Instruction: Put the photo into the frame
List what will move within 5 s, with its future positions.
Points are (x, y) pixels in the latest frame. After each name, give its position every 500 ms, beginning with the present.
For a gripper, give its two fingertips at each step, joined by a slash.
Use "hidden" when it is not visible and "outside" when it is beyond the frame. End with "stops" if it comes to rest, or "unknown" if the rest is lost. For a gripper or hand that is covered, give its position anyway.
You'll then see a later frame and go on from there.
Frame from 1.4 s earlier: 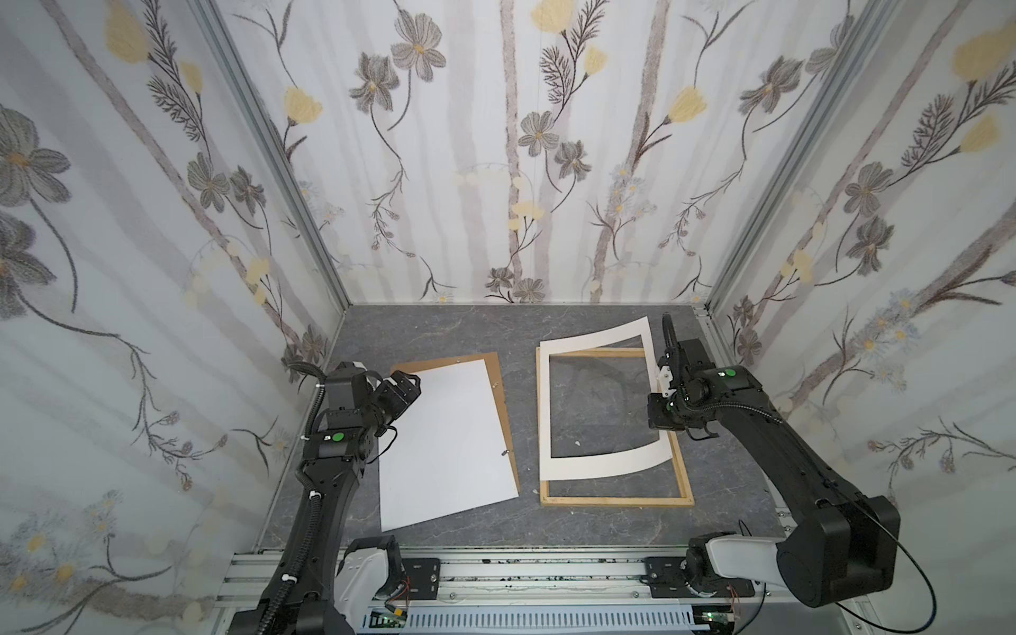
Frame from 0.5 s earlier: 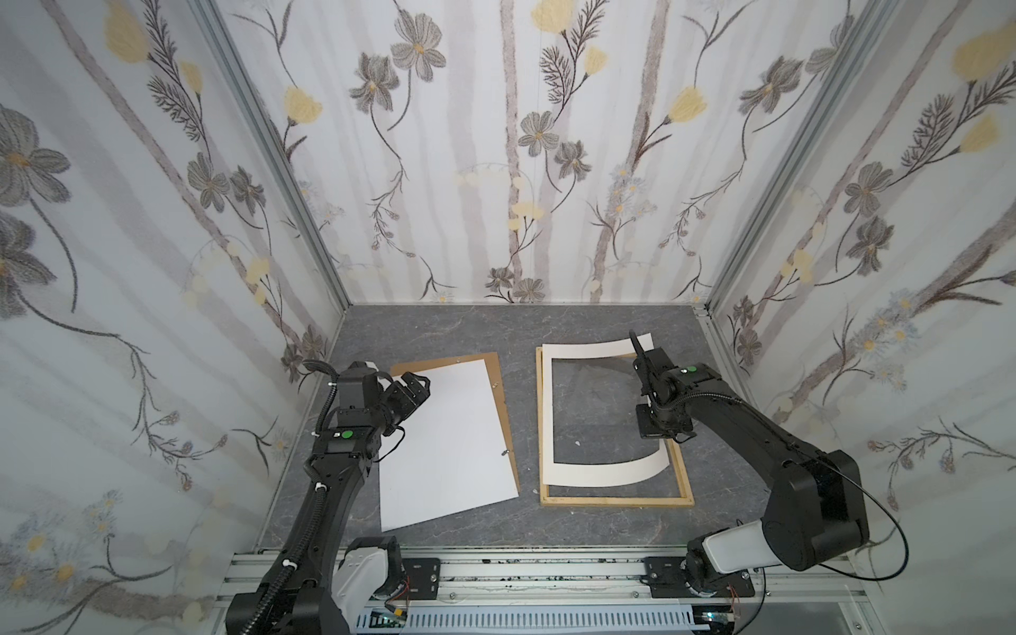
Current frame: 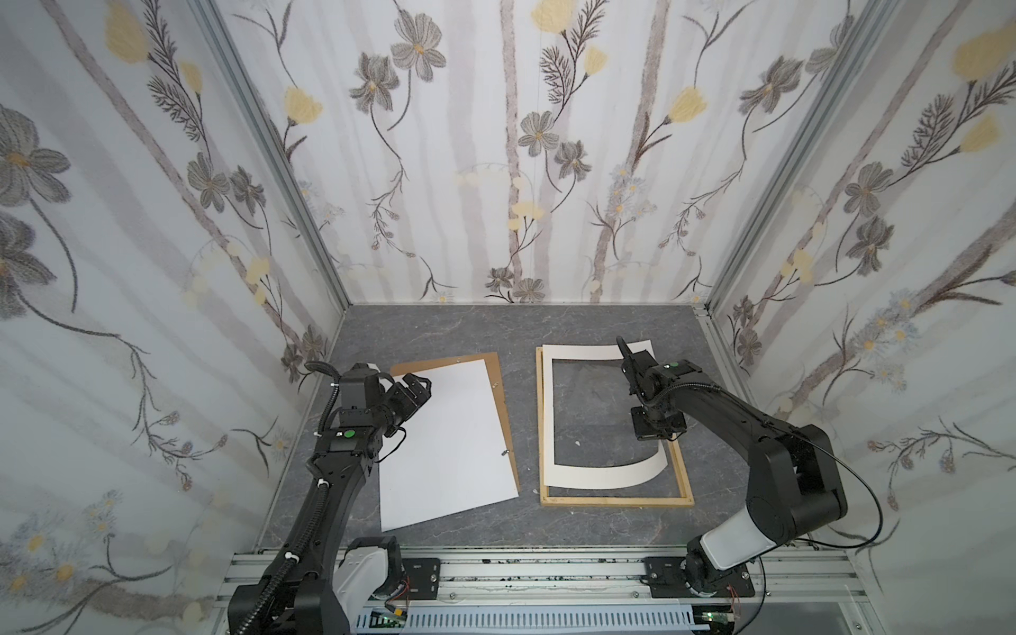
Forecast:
robot's left gripper: (405, 408)/(430, 382) (407, 406)/(431, 381) (407, 406)/(431, 381) (407, 406)/(431, 380) (407, 406)/(431, 381) (408, 406)/(432, 381) (409, 405)/(433, 380) (409, 404)/(433, 378) (415, 399)/(440, 375) (458, 409)/(487, 391) (491, 415)/(520, 401)
robot's right gripper: (657, 436)/(658, 435) (648, 427)/(650, 427) (663, 435)/(664, 434) (668, 442)/(670, 442) (665, 442)/(668, 442) (666, 445)/(669, 445) (659, 440)/(667, 440) (650, 440)/(679, 440) (649, 432)/(693, 433) (643, 430)/(683, 444) (650, 424)/(687, 443)

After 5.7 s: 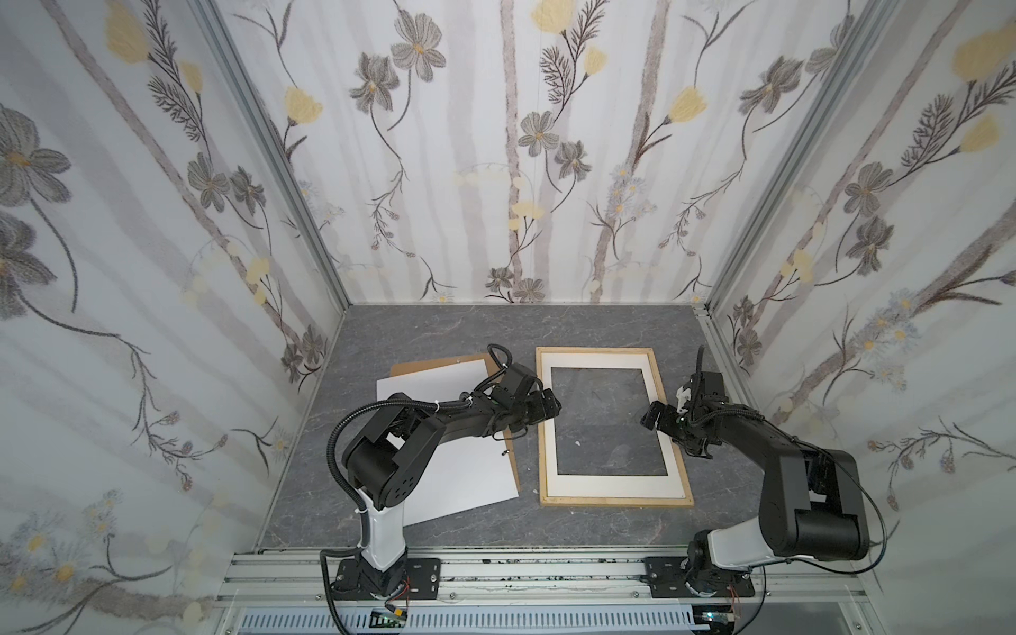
white photo sheet: (440, 438) (440, 438) (440, 438) (440, 438) (439, 438) (435, 438) (438, 437) (437, 433) (428, 431) (424, 434) (416, 432)
robot's left gripper: (531, 417)/(559, 405) (531, 411)/(558, 399) (509, 402)/(541, 387) (401, 411)/(429, 383) (372, 449)/(398, 417) (376, 457)/(401, 426) (384, 456)/(406, 427) (388, 454)/(409, 426) (391, 446)/(410, 419) (393, 443)/(408, 424) (361, 419)/(390, 391)
robot's right gripper: (642, 421)/(674, 440) (632, 410)/(663, 426) (639, 383)/(673, 398) (570, 384)/(595, 385) (480, 415)/(507, 410) (475, 419)/(502, 414) (470, 415)/(499, 409) (455, 426)/(482, 419) (444, 435)/(469, 428) (442, 432)/(466, 427) (455, 426)/(485, 421)

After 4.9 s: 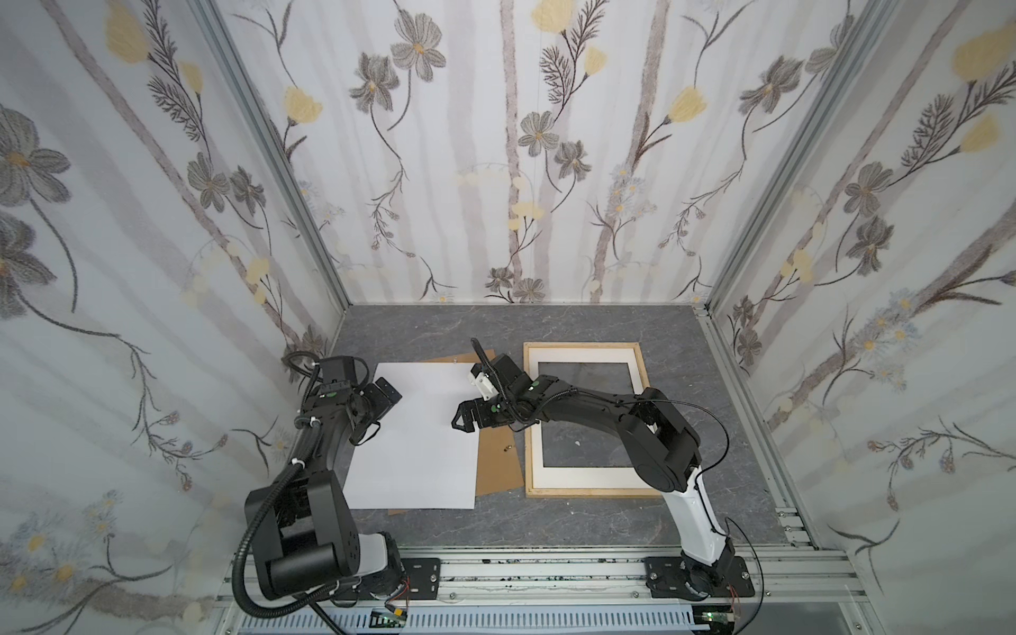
white photo sheet: (416, 432) (416, 432) (414, 429) (427, 433) (430, 435) (431, 434) (444, 428) (488, 415) (539, 409) (579, 410) (588, 412)
robot's left gripper: (368, 424)/(396, 395) (363, 424)/(391, 399) (371, 429)/(400, 406) (388, 436)/(417, 413) (396, 439)/(420, 418) (402, 429)/(416, 417) (399, 427)/(415, 413) (398, 413)/(416, 397) (402, 411)/(420, 394) stops
robot's right gripper: (453, 425)/(482, 419) (455, 429)/(485, 426) (446, 422)/(473, 421) (443, 422)/(468, 422) (441, 424)/(464, 426) (449, 426)/(461, 428) (458, 422)/(462, 421) (488, 396)/(493, 395) (561, 393)/(564, 391) (596, 397)/(600, 396) (595, 401)/(615, 392)

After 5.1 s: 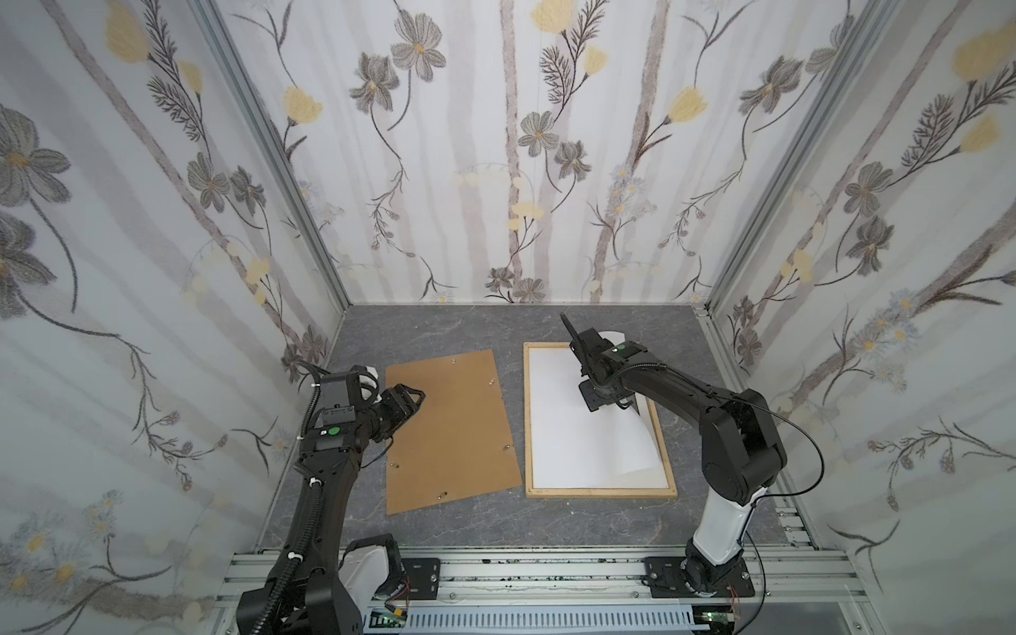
wooden picture frame: (591, 414) (591, 414) (591, 414) (591, 414) (591, 414) (592, 414) (595, 414) (609, 414) stops
white photo sheet: (589, 413) (591, 414) (591, 414) (591, 414) (591, 414) (592, 414) (595, 414) (609, 414) stops
robot's left gripper: (407, 410)/(424, 394) (408, 407)/(426, 391) (430, 415)/(449, 400) (434, 409)/(453, 394) (425, 403)/(446, 386) (379, 410)/(399, 385) (374, 437)/(393, 409) (381, 441)/(401, 413) (388, 437)/(409, 411) (392, 456)/(417, 429) (397, 464)/(422, 438)
robot's right gripper: (595, 400)/(619, 390) (609, 397)/(648, 388) (597, 404)/(626, 408) (594, 396)/(622, 401) (595, 379)/(627, 385) (501, 391)/(531, 388) (487, 415)/(521, 410) (497, 416)/(531, 410) (479, 419)/(508, 417) stops

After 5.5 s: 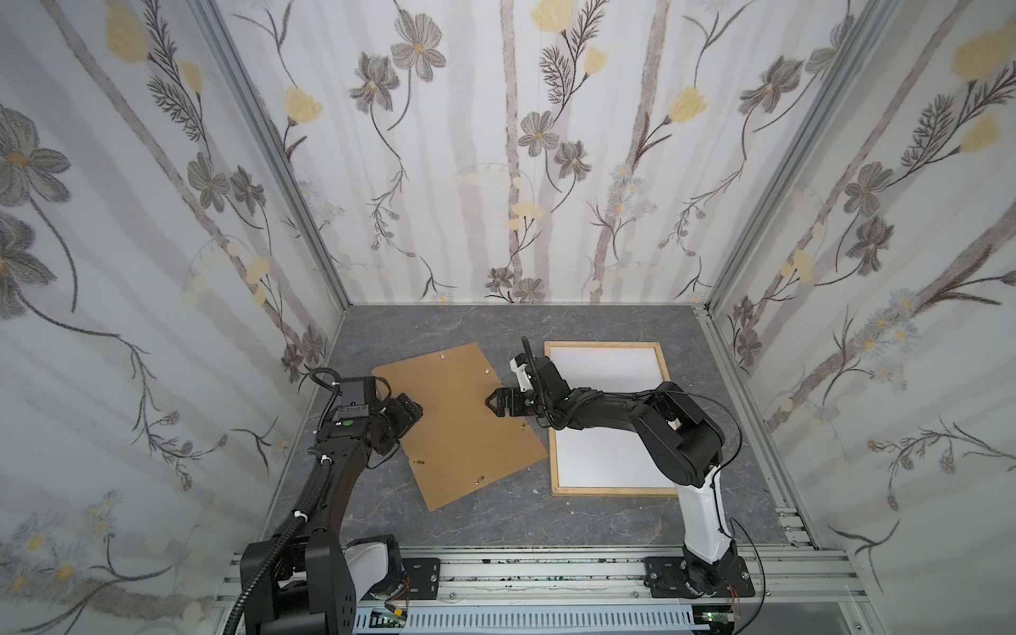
brown backing board: (457, 419) (463, 410) (444, 410) (444, 411) (446, 401) (459, 375) (516, 366) (540, 379) (541, 391) (534, 392) (524, 383)
robot's left gripper: (403, 432)/(425, 408) (410, 413)/(425, 393) (427, 409)/(437, 391) (416, 412)/(429, 394) (411, 407)/(412, 405) (413, 364)/(414, 363) (461, 359)/(461, 359) (489, 370)/(489, 369) (490, 381)/(490, 380) (489, 384)/(489, 384) (472, 373)/(472, 373)
robot's right gripper: (487, 409)/(515, 408) (490, 403)/(517, 402) (478, 414)/(499, 416) (483, 416)/(503, 420) (487, 417)/(508, 422) (567, 347)/(594, 356) (658, 383)/(690, 405) (648, 392)/(676, 414) (617, 397)/(644, 413) (637, 372)/(670, 387) (621, 396)/(653, 409)

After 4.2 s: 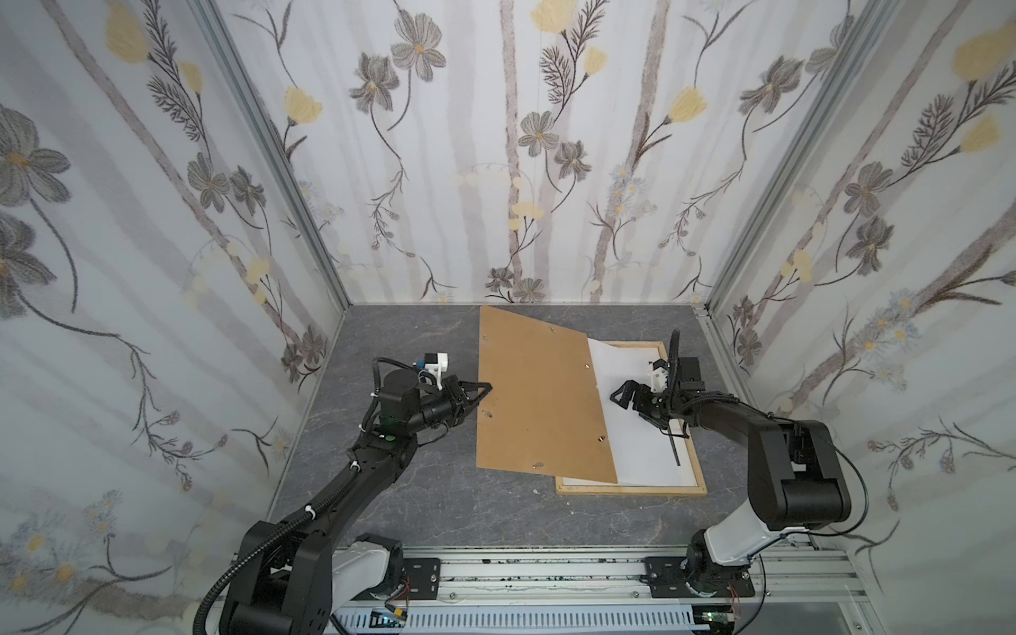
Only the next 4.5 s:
cream mat border: (619, 411) (619, 411) (619, 411) (619, 411) (619, 411) (594, 409) (568, 406) (559, 405) stops
wooden picture frame: (619, 413) (619, 413) (619, 413) (619, 413) (619, 413) (594, 410) (568, 408) (559, 406) stops
white photo sheet: (608, 408) (611, 410) (614, 411) (614, 411) (614, 411) (591, 409) (567, 406) stops
brown backing board: (540, 397) (530, 388) (521, 379) (511, 379) (514, 395) (513, 399) (511, 403) (508, 402) (505, 403) (500, 406)
robot's left gripper: (490, 386)/(490, 385) (487, 383)/(487, 383) (469, 375)/(469, 374) (459, 377)/(459, 376) (464, 388)/(465, 387) (463, 388)/(463, 388) (468, 401)/(468, 400) (466, 398)/(467, 398) (462, 400)/(463, 400) (455, 403)/(456, 402)
robot's right gripper: (612, 397)/(639, 412) (642, 376)/(676, 391) (621, 402)/(653, 415) (600, 380)/(631, 388) (657, 391)/(692, 408) (620, 398)/(649, 411) (608, 396)/(635, 407) (600, 389)/(631, 397) (570, 395)/(599, 402) (559, 372)/(592, 376)

